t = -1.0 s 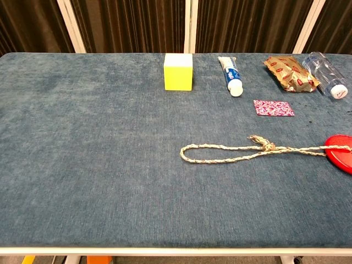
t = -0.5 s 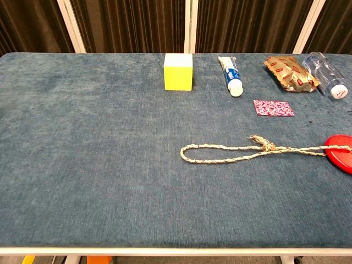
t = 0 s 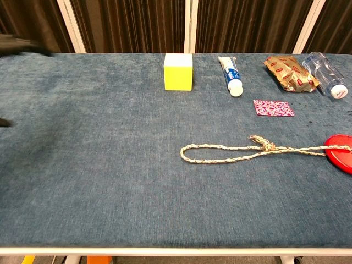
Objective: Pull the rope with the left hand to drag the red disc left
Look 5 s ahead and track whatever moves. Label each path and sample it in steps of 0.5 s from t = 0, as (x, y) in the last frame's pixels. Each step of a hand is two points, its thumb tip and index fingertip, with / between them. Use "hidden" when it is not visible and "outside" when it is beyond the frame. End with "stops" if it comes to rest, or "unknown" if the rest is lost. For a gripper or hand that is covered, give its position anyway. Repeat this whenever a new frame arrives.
red disc: (343, 154) (343, 154) (343, 154) (343, 154) (341, 154) (330, 155) (293, 154) (261, 149) (123, 124) (50, 114) (18, 112)
knotted beige rope: (259, 151) (259, 151) (259, 151) (259, 151) (258, 151) (246, 153) (212, 150) (179, 121) (61, 90) (21, 95) (6, 100)
five-fingered robot hand: (10, 124)/(52, 54) (128, 159)/(184, 104) (158, 187)/(215, 142) (158, 191)/(212, 151) (152, 184)/(203, 150) (149, 174)/(187, 152) (140, 152)/(159, 145) (130, 116)/(135, 111) outside outside outside

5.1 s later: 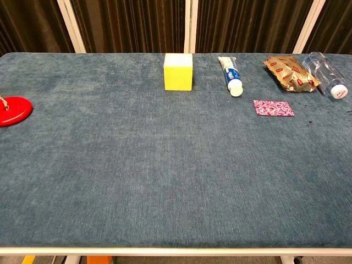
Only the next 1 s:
knotted beige rope: (3, 101) (3, 102) (13, 135)

